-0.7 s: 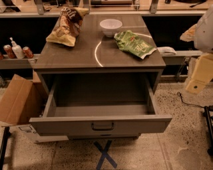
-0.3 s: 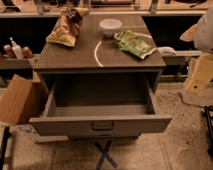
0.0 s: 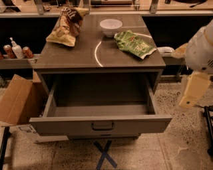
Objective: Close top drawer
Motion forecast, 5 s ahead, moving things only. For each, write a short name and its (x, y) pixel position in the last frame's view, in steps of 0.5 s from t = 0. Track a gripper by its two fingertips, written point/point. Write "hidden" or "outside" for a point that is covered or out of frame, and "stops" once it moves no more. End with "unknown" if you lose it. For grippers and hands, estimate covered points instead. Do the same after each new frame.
gray drawer with black handle: (101, 105) (101, 105) (101, 105) (101, 105) (101, 105) (101, 105) (101, 103) (101, 101) (101, 98) (101, 94) (101, 91)
robot gripper with yellow fingers: (181, 111)/(178, 101) (169, 130)/(168, 120) (162, 136)/(160, 127) (157, 136)/(155, 128) (152, 136)/(150, 129) (146, 141)/(145, 137) (142, 140)/(141, 136) (140, 136)/(139, 132) (140, 125)/(140, 122) (138, 114)/(139, 111) (136, 107)/(137, 104)

